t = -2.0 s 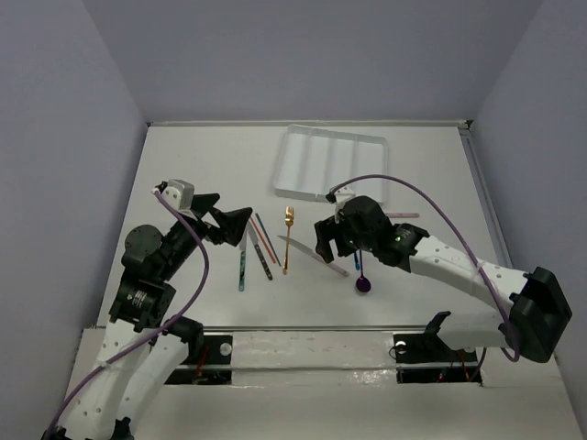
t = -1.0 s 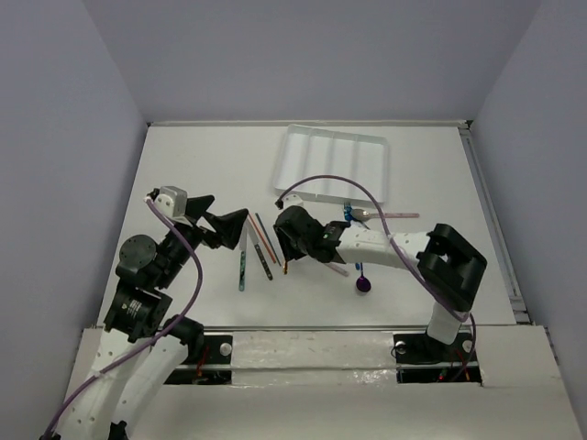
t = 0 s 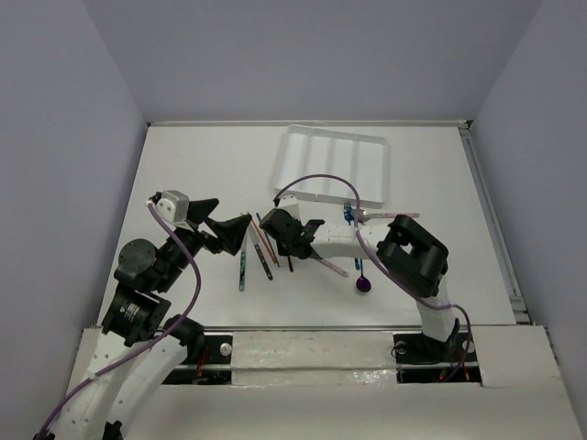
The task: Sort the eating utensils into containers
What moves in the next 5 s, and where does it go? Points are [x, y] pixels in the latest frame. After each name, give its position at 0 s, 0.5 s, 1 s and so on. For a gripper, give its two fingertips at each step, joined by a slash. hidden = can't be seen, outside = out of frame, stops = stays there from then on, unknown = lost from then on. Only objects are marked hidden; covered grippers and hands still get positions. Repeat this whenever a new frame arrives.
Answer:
gold fork: [286, 238] [289, 228] [302, 156] [290, 147] [295, 158] [298, 165] stops
teal fork: [371, 233] [371, 233] [371, 233] [371, 233] [371, 233] [371, 233] [371, 233] [371, 233] [365, 234] [347, 223] [316, 184]
left gripper: [219, 200]/[251, 215] [219, 200]/[252, 215] [219, 200]/[252, 216] [221, 201]/[253, 217] [221, 201]/[253, 218] [221, 203]/[253, 221] [222, 206]/[253, 227] stops
right gripper: [283, 256]/[290, 255] [290, 249]/[296, 248] [301, 178]/[306, 180] [286, 164]/[291, 166] [293, 172]/[302, 175] [318, 193]/[331, 197] [360, 230]/[376, 232] [368, 239]/[385, 239] [365, 239]/[375, 237] [349, 225]/[354, 226] [316, 189]/[320, 192]

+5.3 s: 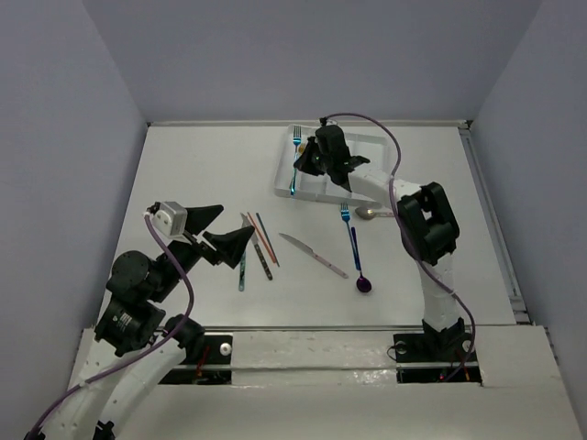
blue fork: [350, 235] [350, 235] [350, 235] [350, 235] [350, 235] [350, 235] [352, 236] [353, 239] [347, 235] [341, 231] [317, 186]
right gripper: [293, 165]/[298, 169] [288, 157]/[292, 160] [305, 177]/[319, 183] [341, 223]/[353, 225] [346, 233]/[357, 235] [346, 238]/[357, 239] [347, 242]/[357, 242] [348, 245]/[355, 244] [343, 242]/[350, 241] [338, 238]/[345, 238] [315, 195]/[321, 196]

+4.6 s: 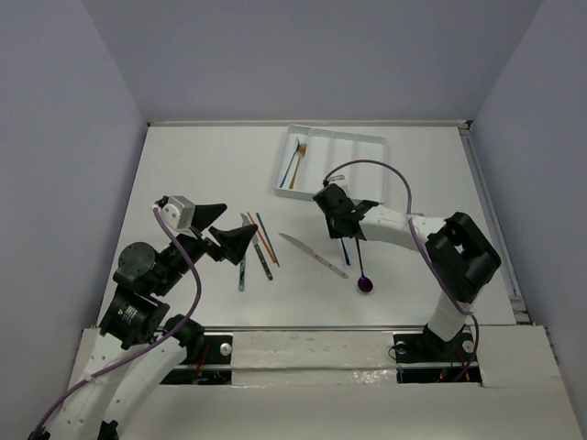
blue fork: [339, 230] [312, 175] [297, 142] [292, 154] [290, 160] stops
pink-handled knife: [313, 255] [313, 255] [313, 255] [313, 255] [313, 255] [312, 251] [311, 244] [309, 236] [322, 209] [342, 186] [362, 163]
right gripper: [338, 237]/[344, 237] [309, 184]/[315, 185] [294, 152]/[300, 154] [292, 157]/[301, 160] [310, 210]/[323, 209] [323, 256]/[337, 252] [322, 256]/[332, 255] [320, 257]/[327, 257] [329, 229]/[335, 231] [344, 204]/[350, 206] [359, 178]/[365, 180]

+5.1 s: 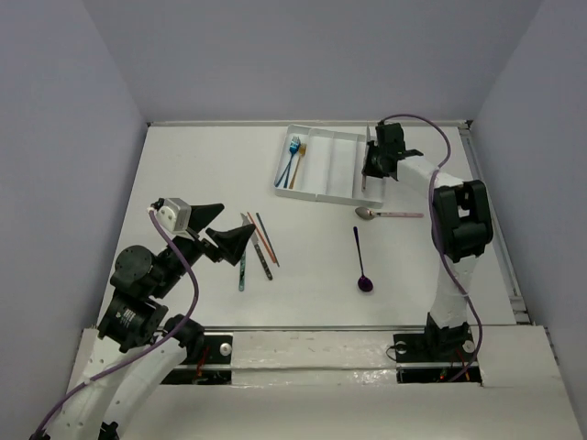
pink-handled knife: [366, 159] [363, 170] stops
dark-handled knife: [257, 247] [257, 247] [257, 247] [257, 247] [257, 247] [255, 248] [277, 201] [365, 150] [371, 158] [374, 166] [374, 166]
left gripper: [224, 204]/[255, 225] [224, 204]/[255, 225] [216, 203]/[249, 218] [208, 201]/[244, 213] [210, 202]/[244, 214] stops
right gripper: [362, 173]/[368, 175] [360, 174]/[374, 177] [283, 234]/[296, 234] [266, 269]/[276, 265] [260, 269]/[271, 266] [258, 271]/[266, 269] [281, 232]/[288, 231] [357, 175]/[365, 177] [364, 172]/[372, 174] [344, 182]/[361, 184] [270, 236]/[287, 232]

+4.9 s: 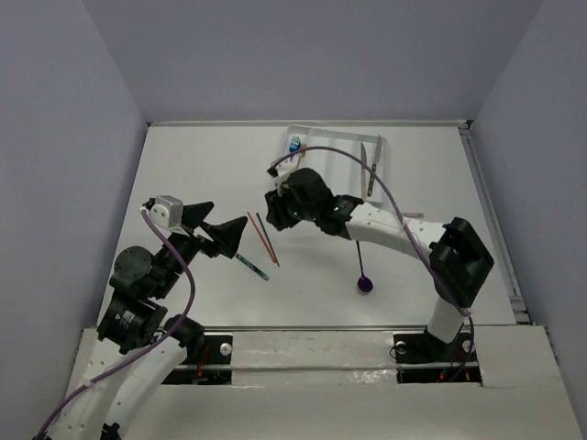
green-handled knife: [240, 258] [240, 258] [238, 258] [256, 223] [334, 172] [369, 164] [372, 168] stops
right gripper: [273, 228]/[291, 225] [256, 266]/[272, 260] [249, 280]/[259, 274] [270, 248]/[277, 246] [333, 192]/[340, 193] [363, 177]/[370, 180] [363, 174]/[375, 178] [365, 173]/[378, 177] [368, 177]/[378, 180] [369, 181]/[382, 184] [366, 206]/[381, 208]

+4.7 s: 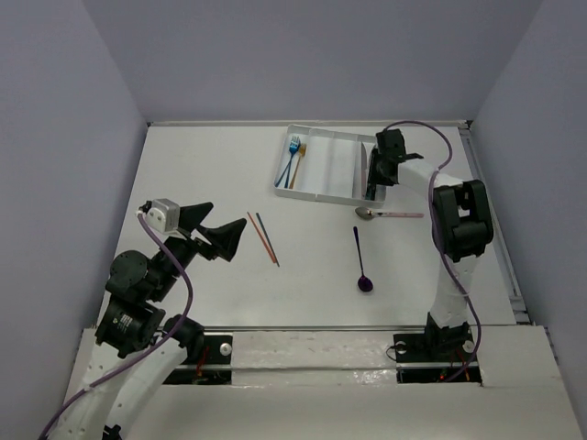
purple spoon: [362, 263] [362, 263] [362, 263] [359, 262] [344, 232] [322, 173] [316, 161] stops
left gripper: [213, 203]/[247, 219] [212, 203]/[246, 220] [212, 203]/[246, 220] [212, 203]/[246, 220] [212, 203]/[246, 220] [212, 204]/[246, 220] [213, 204]/[246, 221] [211, 207]/[244, 225] [209, 210]/[240, 232] [206, 214]/[238, 237] [207, 214]/[238, 237]
right gripper: [370, 182]/[383, 185] [364, 218]/[379, 220] [358, 254]/[375, 255] [354, 267]/[367, 267] [341, 239]/[348, 239] [321, 181]/[327, 183] [312, 160]/[324, 163] [329, 170]/[346, 175] [363, 190]/[380, 198] [393, 206]/[410, 217] [397, 212]/[410, 220]

